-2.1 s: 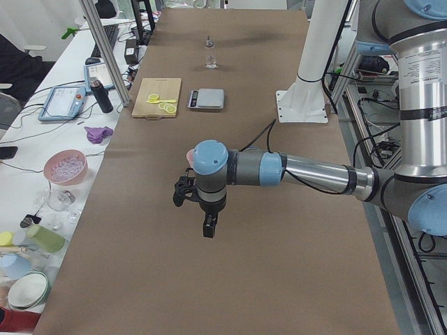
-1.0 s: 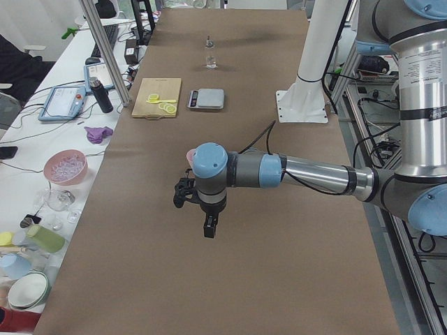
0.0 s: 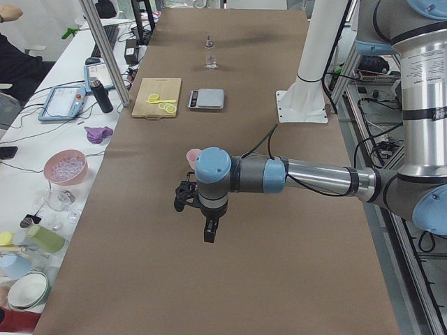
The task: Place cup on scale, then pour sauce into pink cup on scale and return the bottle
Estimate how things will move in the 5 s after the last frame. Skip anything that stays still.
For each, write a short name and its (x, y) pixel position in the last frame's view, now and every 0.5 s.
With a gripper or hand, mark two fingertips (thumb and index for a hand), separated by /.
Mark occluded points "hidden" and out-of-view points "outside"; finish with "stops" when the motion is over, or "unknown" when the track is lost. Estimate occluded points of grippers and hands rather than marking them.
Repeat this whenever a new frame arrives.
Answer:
hand on the right: outside outside outside (2, 20)/(2, 14) (3, 23)/(1, 18) outside outside outside outside (52, 67)/(56, 67) (51, 65)/(56, 65)
robot's left gripper: (211, 237)/(217, 212) (210, 234)/(216, 210) (208, 231)/(214, 206) (194, 201)/(195, 177) (188, 163)/(186, 142) (193, 146)/(191, 128) (193, 150)/(191, 134) (189, 164)/(188, 149) (194, 168)/(193, 153) (196, 167)/(196, 157) (198, 166)/(198, 160)

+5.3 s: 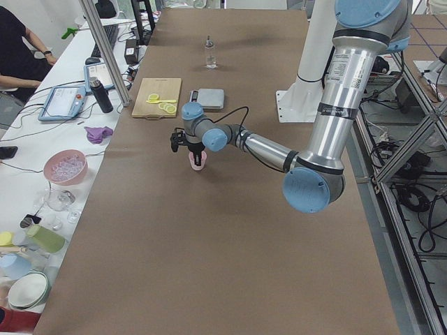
pink cup: (198, 160) (198, 148) (197, 128) (196, 106) (197, 88) (206, 87) (207, 88) stops
hand on the right: (51, 64)/(57, 64) outside outside outside outside outside outside (45, 75)/(49, 76) stops
robot's left gripper: (199, 166)/(199, 165) (200, 156)/(200, 155) (195, 128)/(195, 128) (199, 103)/(198, 103) (202, 89)/(202, 89) (211, 89)/(211, 89) (213, 91)/(213, 91) (214, 93)/(212, 91) (214, 93)/(207, 83) (219, 93)/(211, 82) (219, 96)/(211, 84)
robot's right gripper: (225, 3)/outside (225, 3)/outside (225, 3)/outside (225, 3)/outside (225, 3)/outside (225, 3)/outside (225, 3)/outside (225, 3)/outside (225, 3)/outside (223, 3)/outside (226, 12)/(225, 8)

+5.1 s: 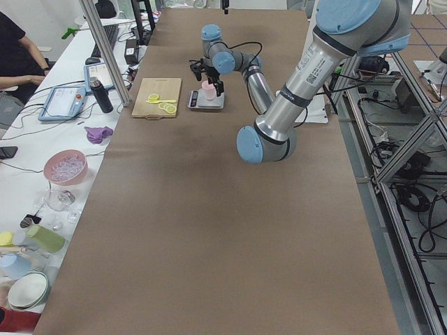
robot's right gripper: (227, 13)/(225, 9) (229, 30)/(227, 25) (228, 39)/(227, 33) (225, 47)/(223, 40) (220, 52)/(219, 46) (217, 56)/(216, 49) (214, 59)/(212, 52) (212, 61)/(210, 54) (211, 61)/(209, 54) stops

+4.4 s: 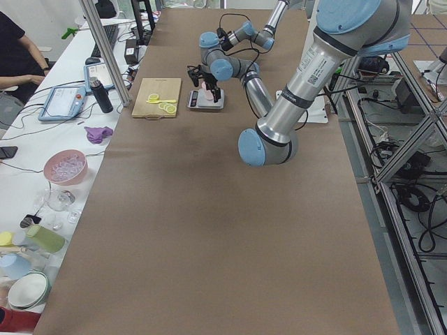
robot's left gripper: (216, 103)/(209, 91) (216, 103)/(209, 91) (216, 102)/(209, 91) (216, 102)/(209, 90) (216, 102)/(209, 90) (211, 101)/(205, 89) (209, 106)/(203, 93) (209, 108)/(203, 95) (207, 110)/(202, 97) (206, 113)/(201, 100) (206, 113)/(201, 100)
robot's right gripper: (210, 61)/(208, 53) (208, 60)/(207, 54) (203, 57)/(201, 51) (194, 47)/(193, 41) (192, 45)/(191, 38) (195, 48)/(193, 40) (199, 54)/(197, 44) (203, 55)/(199, 44) (203, 55)/(199, 44) (202, 62)/(199, 52) (203, 66)/(200, 56)

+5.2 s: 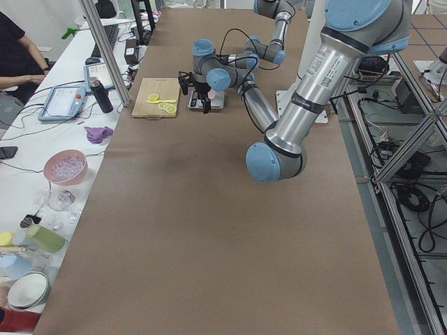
robot's right gripper: (203, 66)/(200, 57) (202, 64)/(200, 55) (202, 62)/(199, 53) (202, 61)/(199, 52) (202, 60)/(199, 52) (202, 62)/(200, 53) (203, 64)/(202, 53) (203, 61)/(202, 50) (203, 58)/(202, 48) (204, 52)/(204, 45) (203, 50)/(204, 44)

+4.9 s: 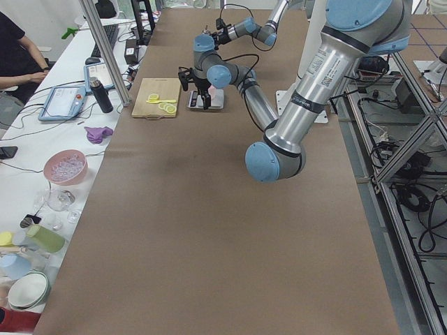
robot's right gripper: (204, 50)/(204, 44) (204, 51)/(204, 45) (204, 52)/(204, 46) (205, 54)/(205, 48) (204, 54)/(205, 48) (204, 54)/(205, 48) (204, 55)/(204, 49) (204, 54)/(204, 48) (205, 54)/(205, 46) (209, 49)/(209, 41) (218, 44)/(218, 37)

